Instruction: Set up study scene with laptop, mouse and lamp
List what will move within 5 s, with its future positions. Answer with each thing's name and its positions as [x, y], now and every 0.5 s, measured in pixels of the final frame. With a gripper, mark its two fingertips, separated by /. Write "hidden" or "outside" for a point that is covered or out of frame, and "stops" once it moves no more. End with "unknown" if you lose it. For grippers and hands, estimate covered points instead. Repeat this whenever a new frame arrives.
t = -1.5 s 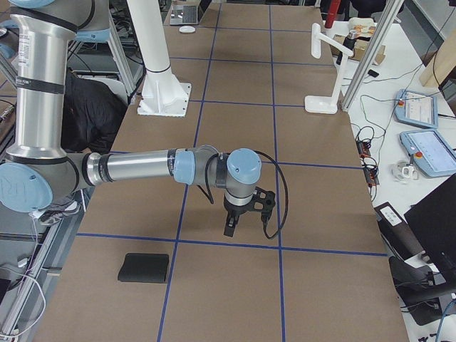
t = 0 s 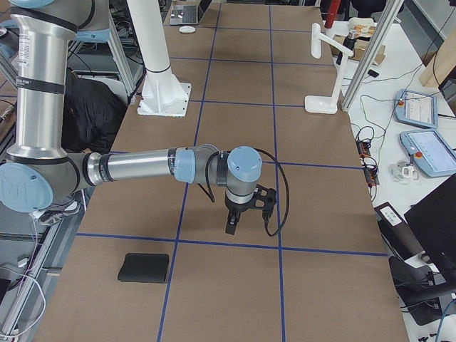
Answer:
robot's right gripper: [238, 205]/[232, 229] [244, 196]/[239, 220] [249, 188]/[245, 212] [246, 190]/[241, 214] [241, 189]/[236, 212] [239, 186]/[234, 210] [240, 185]/[234, 209] [238, 187]/[233, 210] [238, 187]/[232, 210] stops

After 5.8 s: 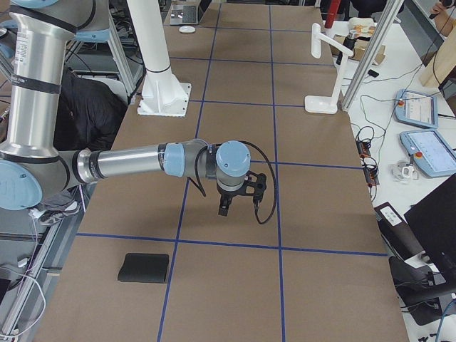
grey laptop: [191, 11] [192, 11] [194, 10] [200, 9] [207, 9] [214, 7] [221, 6] [227, 6] [232, 7] [234, 17] [234, 28]
robot's right gripper: [230, 185]/[225, 209] [229, 186]/[223, 209] [228, 185]/[222, 209] [227, 185]/[220, 209] [224, 183]/[217, 207] [221, 186]/[214, 210] [219, 189]/[211, 213] [222, 187]/[214, 211] [225, 184]/[216, 208] stops

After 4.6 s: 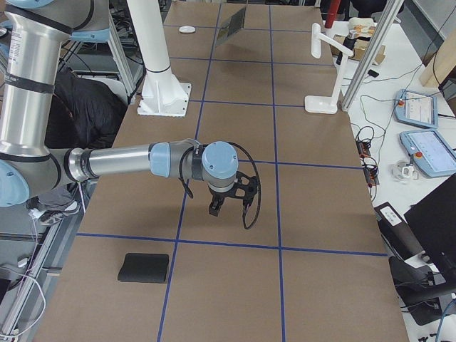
grey laptop: [234, 21] [234, 30] [232, 40] [229, 50] [228, 56] [230, 62] [235, 67] [237, 69] [240, 71] [242, 72] [243, 73]
robot's left gripper: outside outside [247, 2]/[248, 2] [245, 14]/[245, 14] [245, 22]/[246, 22] [250, 30]/[250, 30] [255, 37]/[256, 37] [261, 43]/[261, 43] [264, 46]/[265, 46] [267, 48]/[267, 48] [269, 49]/[269, 49]

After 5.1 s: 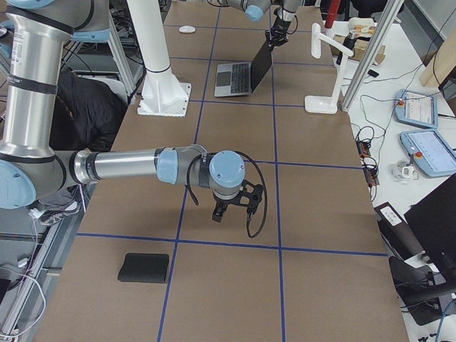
grey laptop: [244, 73] [246, 74] [248, 75] [250, 75] [252, 75] [253, 76] stops
robot's left gripper: [269, 49]/[270, 49] [272, 52]/[273, 52] [274, 52]/[275, 52] [276, 50]/[277, 51] [277, 51]/[278, 51] [274, 49]/[282, 51] [272, 46]/[287, 49] [270, 37]/[285, 40] [264, 29]/[278, 33] [266, 23]/[276, 30] [267, 18]/[273, 26]
robot's right gripper: [229, 190]/[220, 214] [229, 190]/[220, 214] [229, 191]/[220, 214] [231, 191]/[222, 214] [231, 191]/[223, 214] [231, 190]/[223, 214] [232, 190]/[223, 214] [234, 188]/[225, 212] [235, 188]/[227, 212] [235, 196]/[230, 221] [227, 202]/[228, 226]

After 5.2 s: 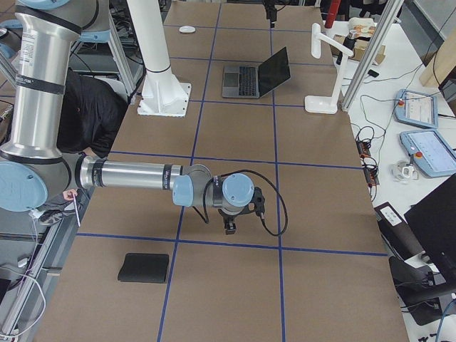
black mouse pad: [144, 268] [144, 268] [144, 268] [144, 268] [144, 268] [144, 268] [144, 268] [143, 268] [143, 267] [147, 259] [153, 249]
robot's right gripper: [224, 202]/[227, 226] [209, 220]/[217, 243] [192, 229]/[201, 251] [176, 235]/[186, 256] [165, 246]/[176, 267] [158, 253]/[170, 273] [154, 254]/[166, 275] [152, 255]/[164, 275] [151, 256]/[161, 274] [152, 261]/[155, 267] [155, 260]/[155, 260]

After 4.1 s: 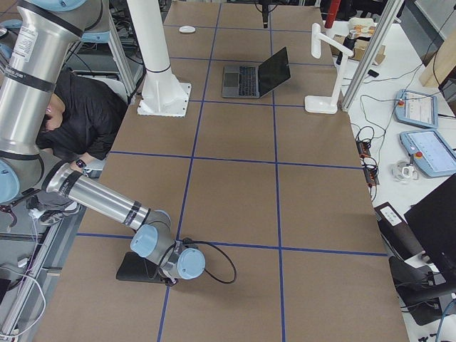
black mouse pad: [142, 267] [148, 257] [154, 247] [162, 235] [179, 213] [196, 189] [212, 162] [228, 134] [232, 132] [236, 132] [240, 129]
robot's left gripper: [265, 18]/[265, 26] [265, 18]/[265, 26] [265, 18]/[266, 26] [265, 18]/[265, 26] [261, 18]/[260, 27] [254, 16]/[251, 25] [251, 11]/[247, 19] stops
robot's right gripper: [151, 256]/[160, 273] [153, 263]/[153, 264] [156, 256]/[156, 256] [169, 215]/[169, 215] [186, 193]/[186, 193] [210, 169]/[210, 169] [225, 136]/[225, 136] [233, 121]/[233, 121] [237, 120]/[237, 120] [242, 116]/[242, 116] [248, 117]/[248, 117]

